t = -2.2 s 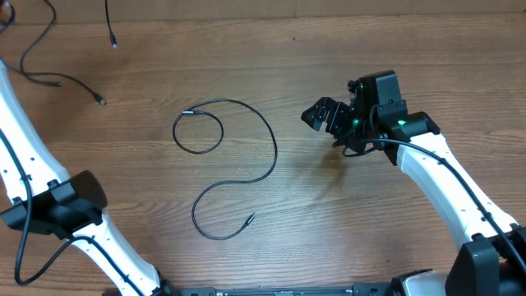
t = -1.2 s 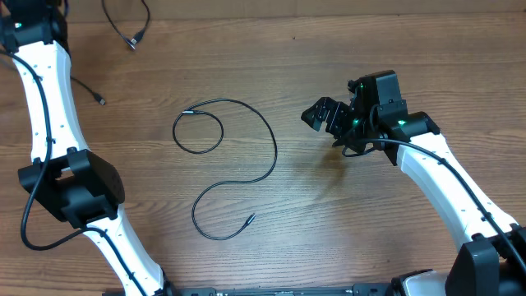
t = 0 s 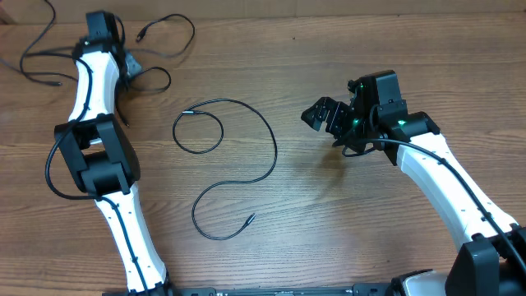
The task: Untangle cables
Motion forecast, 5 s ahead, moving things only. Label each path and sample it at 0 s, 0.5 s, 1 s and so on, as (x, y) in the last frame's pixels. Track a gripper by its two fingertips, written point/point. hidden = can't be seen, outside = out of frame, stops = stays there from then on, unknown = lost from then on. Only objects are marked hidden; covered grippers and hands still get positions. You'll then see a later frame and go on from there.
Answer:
black cable with silver plugs: (225, 163) (225, 163) (225, 163) (225, 163) (225, 163) (225, 163) (225, 163) (225, 163) (231, 166) (248, 170) (251, 171)
robot's left gripper: (120, 76)/(121, 76) (115, 89)/(144, 70) (123, 69)/(155, 51) (141, 61)/(171, 46) (178, 56)/(214, 47) (208, 81)/(249, 74) (205, 114)/(236, 110) (215, 134)/(237, 132) (239, 140)/(260, 138) (271, 148)/(300, 148) (271, 147)/(304, 137)

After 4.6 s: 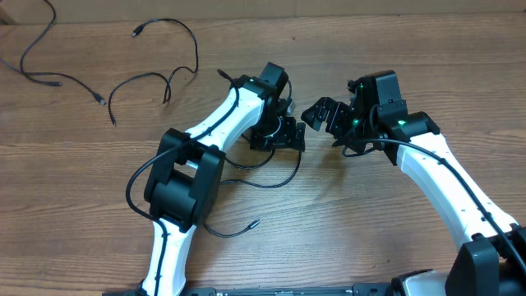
black cable with silver plugs: (251, 171) (251, 171) (251, 171) (253, 171) (256, 171) (255, 168) (251, 162) (247, 155) (244, 119) (239, 66) (188, 75)
robot's left gripper: (271, 148)/(301, 147) (273, 144)/(304, 135) (265, 137)/(295, 130) (264, 145)/(298, 154) (276, 152)/(307, 170) (281, 157)/(305, 173) (291, 164)/(291, 165) (281, 154)/(281, 154) (269, 86)/(270, 86) (243, 26)/(243, 26) outside
robot's right gripper: (305, 118)/(334, 134) (305, 117)/(334, 134) (305, 117)/(335, 132) (403, 99)/(429, 128) (415, 109)/(442, 140) stops

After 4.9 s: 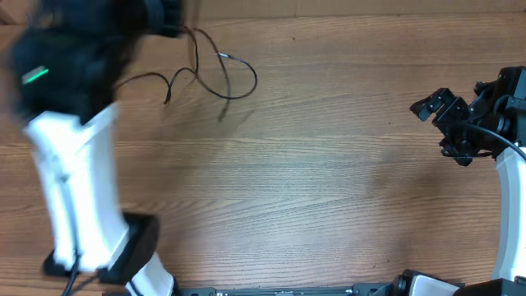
black cable with silver plugs: (215, 62) (77, 124) (54, 135) (71, 112) (64, 116) (91, 133) (94, 159) (74, 176) stops
robot's left gripper: outside outside (0, 62)/(1, 61) (34, 57)/(35, 56) (6, 74)/(7, 74) (50, 101)/(50, 100) (40, 149)/(40, 149) outside (20, 188)/(41, 151) (17, 154)/(41, 117) (18, 157)/(42, 121)

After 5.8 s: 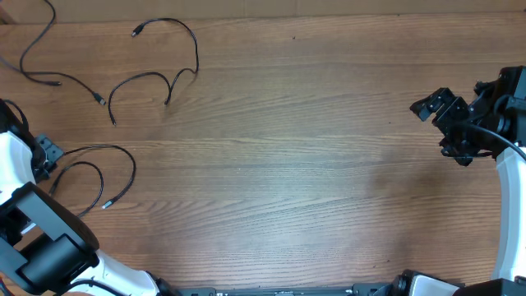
kinked black cable with black plugs: (158, 67) (158, 67) (158, 67) (158, 67) (158, 67) (158, 67) (158, 67) (136, 78) (113, 89) (172, 31) (158, 9)
robot's left gripper: (41, 168)/(42, 168) (61, 169)/(61, 169) (73, 102)/(79, 97) (151, 91)/(193, 82) (161, 90)/(204, 84) (163, 89)/(206, 80) (168, 79)/(188, 75) (171, 105)/(171, 105) (155, 97)/(155, 97) outside outside

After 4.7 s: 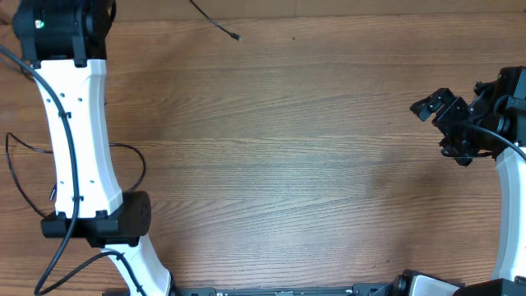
kinked black cable with black plugs: (197, 8) (131, 10) (176, 24) (172, 46) (166, 56) (173, 54) (161, 62) (157, 64) stops
robot's left gripper: outside outside (152, 3)/(152, 3) (149, 83)/(149, 83) (123, 85)/(125, 84) (152, 68)/(152, 68) (134, 100)/(139, 98) (97, 56)/(138, 40) (41, 58)/(98, 35) (19, 148)/(86, 120) (115, 200)/(158, 181)

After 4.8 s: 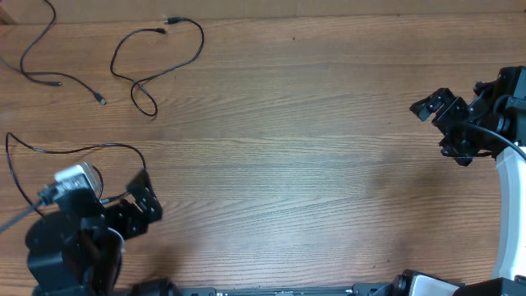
robot's left gripper: (97, 192)/(146, 173) (118, 206)/(160, 186) (123, 196)/(170, 190) (130, 186)/(176, 182) (138, 172)/(181, 171) (142, 174)/(184, 172) (147, 172)/(190, 174) stops
robot's right gripper: (413, 110)/(440, 141) (413, 110)/(440, 141) (413, 110)/(440, 141) (413, 110)/(440, 141) (413, 110)/(440, 141) (413, 110)/(440, 141) (413, 110)/(440, 141) (413, 110)/(440, 141) (398, 110)/(426, 137) (381, 151)/(416, 164) (387, 153)/(428, 158)

